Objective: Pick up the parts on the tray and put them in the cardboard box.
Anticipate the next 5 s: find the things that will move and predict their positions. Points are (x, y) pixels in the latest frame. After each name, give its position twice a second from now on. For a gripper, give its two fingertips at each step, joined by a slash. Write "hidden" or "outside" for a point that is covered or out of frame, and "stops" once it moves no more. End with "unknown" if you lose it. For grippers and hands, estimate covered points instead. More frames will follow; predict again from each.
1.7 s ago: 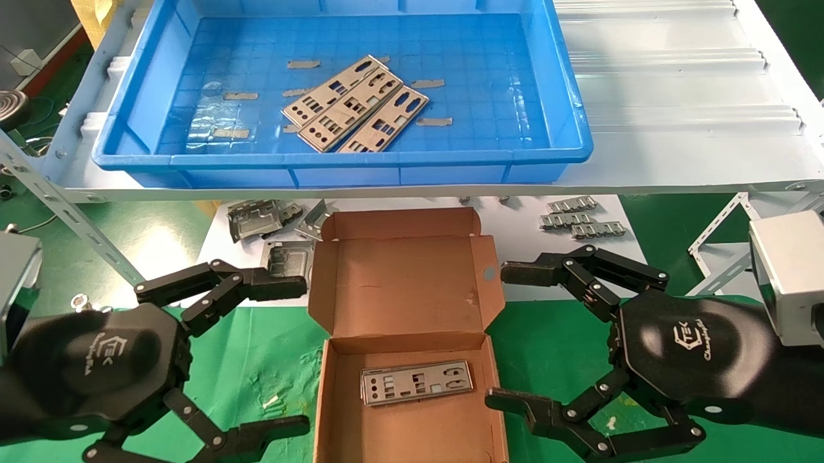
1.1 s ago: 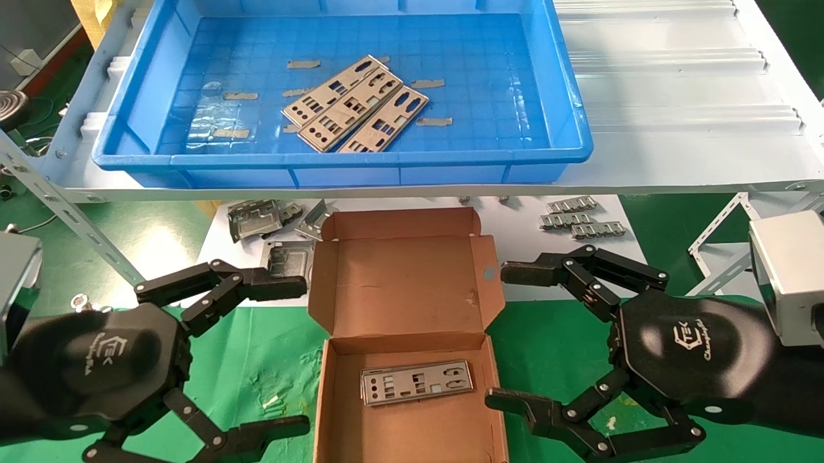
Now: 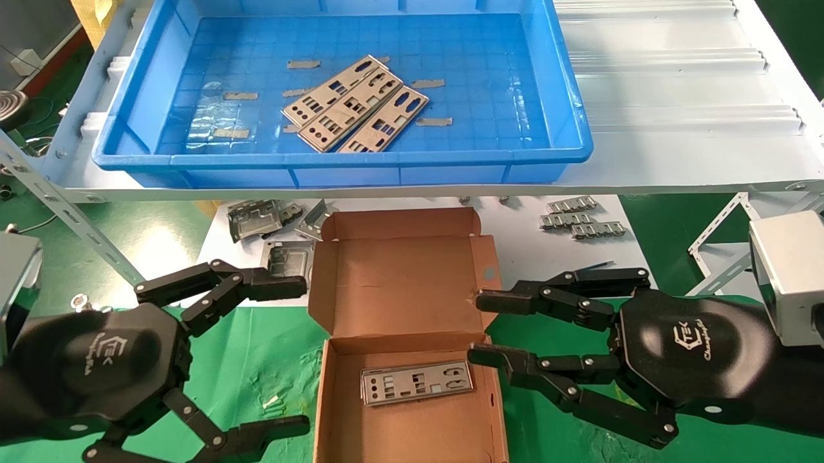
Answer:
robot's left gripper: (291, 405)/(291, 293) (297, 376)/(293, 269) (325, 191)/(304, 120) (365, 121)/(339, 72) (359, 99)/(326, 62) (368, 100)/(332, 69) (372, 99)/(337, 69) (373, 109)/(347, 83) (361, 91)/(347, 77) (351, 52)/(342, 43) (358, 82)/(356, 80)
robot's right gripper: (474, 359)/(479, 298) (471, 335)/(473, 317) stops

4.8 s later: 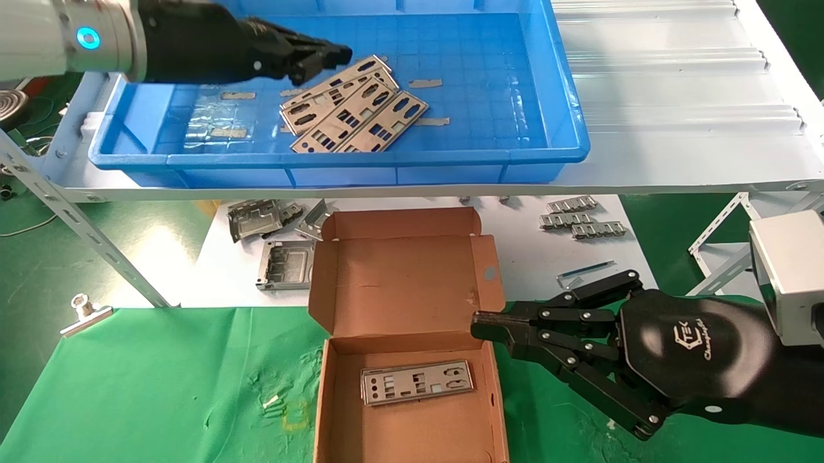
metal I/O shield plate: (344, 117) (341, 113) (338, 110) (330, 105) (337, 118) (334, 120) (329, 120) (328, 109) (322, 92) (312, 87) (315, 100)
robot's left gripper: (353, 61)/(351, 59) (365, 95)/(362, 91) (370, 93)/(355, 80) (367, 95)/(339, 65) (366, 107)/(333, 72) (367, 112)/(340, 82) (362, 99)/(348, 82) (352, 71)/(347, 66) (346, 51)/(344, 48) (346, 37)/(344, 35) (355, 28)/(353, 26)

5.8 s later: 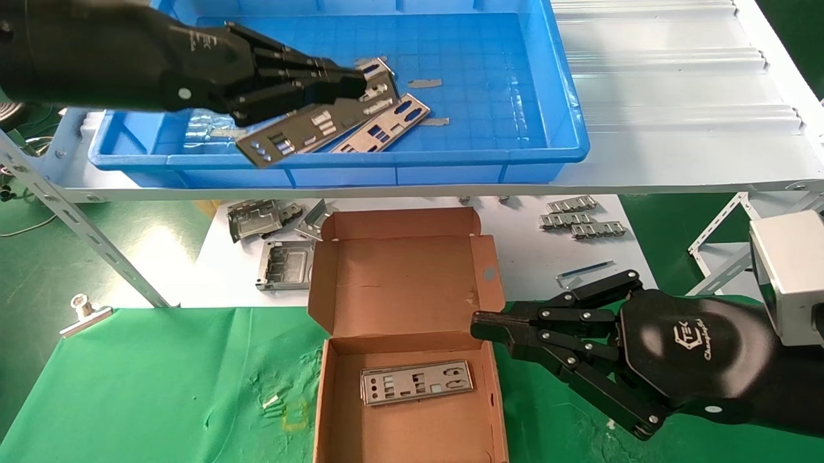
metal I/O shield plate: (318, 120) (323, 245) (352, 348) (386, 373) (404, 370) stops
robot's left gripper: (351, 85)/(350, 82) (357, 224)/(357, 220) (388, 333)/(388, 330) (426, 360)/(426, 357) (437, 342)/(437, 338) (437, 340)/(433, 325) (418, 339)/(410, 297) (412, 346)/(401, 288) (394, 344)/(382, 278) (361, 346)/(352, 271) (320, 369)/(315, 276)
robot's right gripper: (471, 329)/(471, 323) (471, 329)/(471, 323) (471, 330)/(472, 322) (471, 342)/(474, 311) (478, 372)/(485, 288) (489, 395)/(497, 275) stops

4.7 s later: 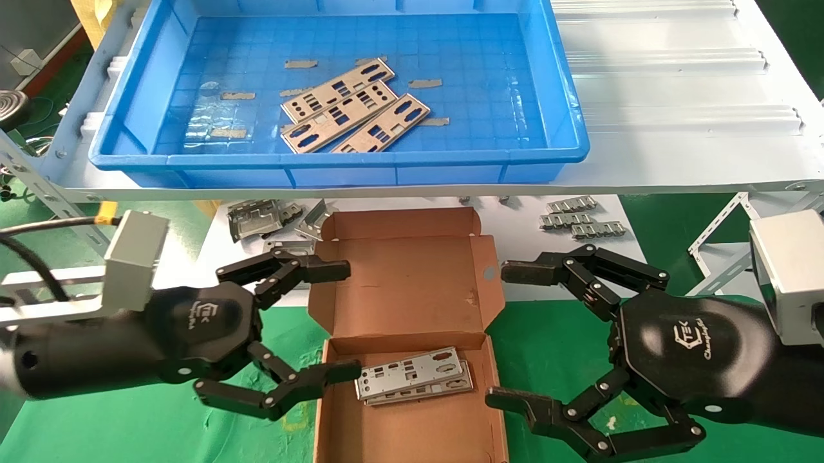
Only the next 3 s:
robot's left gripper: (345, 352)/(337, 271) (304, 387)/(301, 284) (286, 416)/(287, 298) (289, 409)/(289, 295) stops

